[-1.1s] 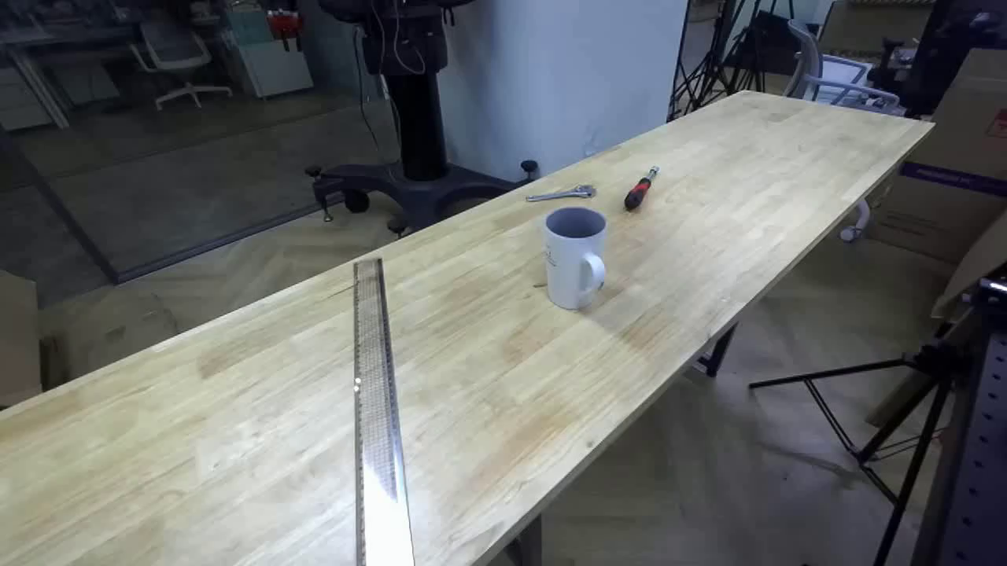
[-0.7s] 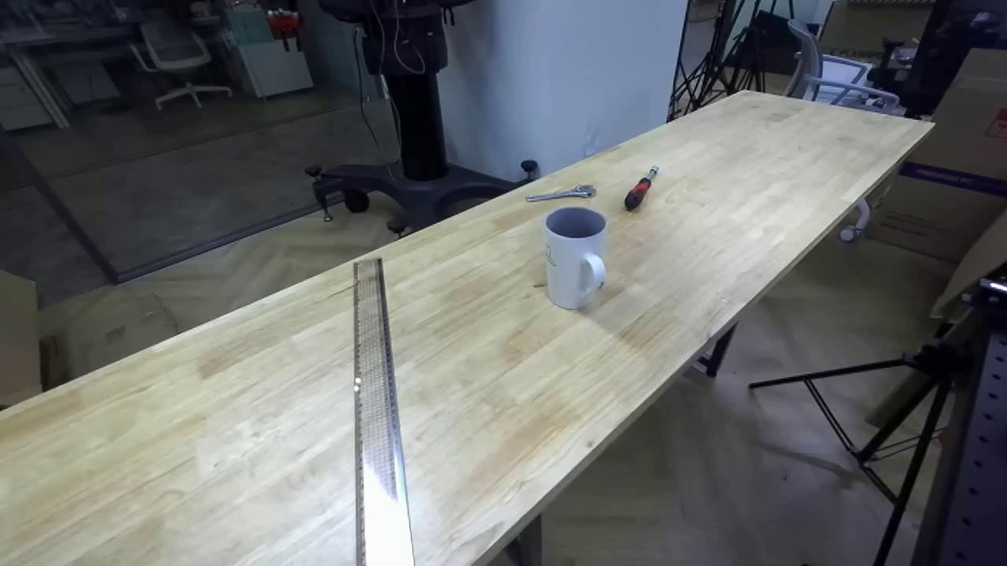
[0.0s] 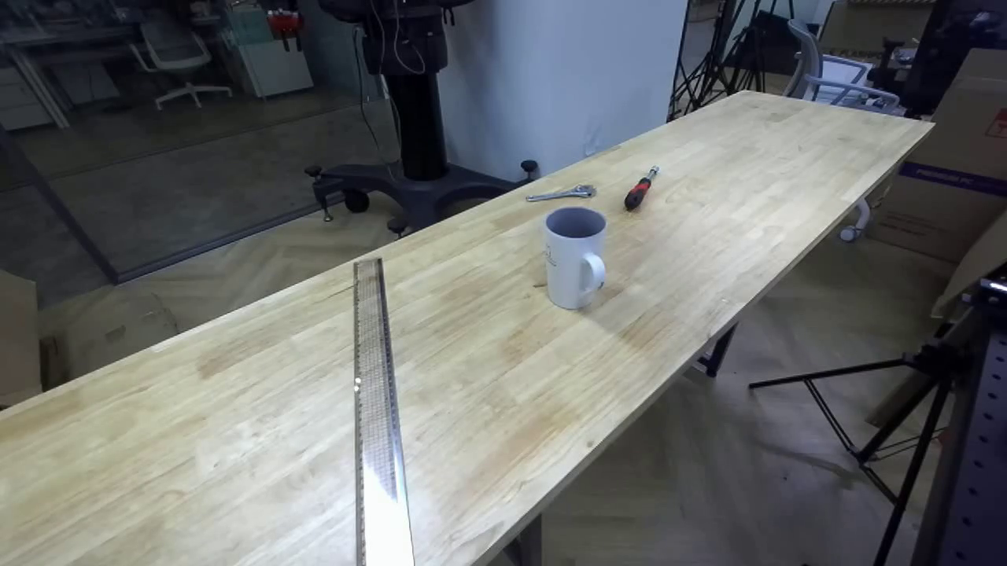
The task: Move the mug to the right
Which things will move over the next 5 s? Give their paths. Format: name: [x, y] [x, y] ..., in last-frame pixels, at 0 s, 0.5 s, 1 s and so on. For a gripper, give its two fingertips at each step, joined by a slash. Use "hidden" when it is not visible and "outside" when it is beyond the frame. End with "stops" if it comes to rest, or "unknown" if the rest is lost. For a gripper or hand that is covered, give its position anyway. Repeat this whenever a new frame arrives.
gripper: outside outside [630, 75]/[589, 94] [583, 122]/[545, 143] [578, 144]/[542, 168] [577, 155]/[542, 182] [586, 183]/[552, 215] [594, 206]/[561, 239] [590, 227]/[560, 261] [583, 232]/[557, 265] [572, 242]/[558, 261]

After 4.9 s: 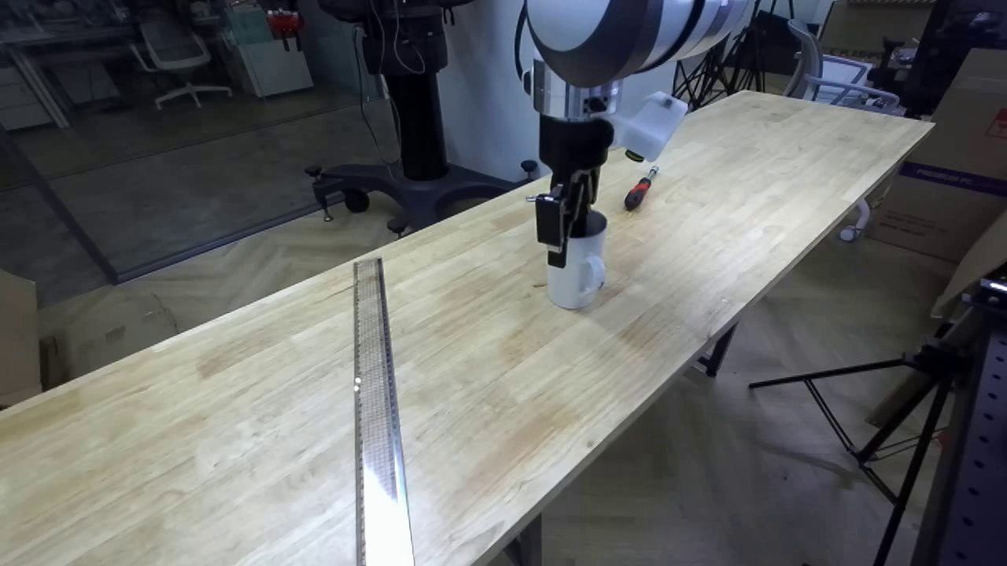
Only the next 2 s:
white mug: [574, 258] [576, 258] [577, 255] [615, 235] [632, 230]
gripper: [576, 240]/[557, 264] [565, 246]/[560, 253] [568, 238]/[566, 241] [609, 218]/[607, 221] [625, 213]/[622, 216]

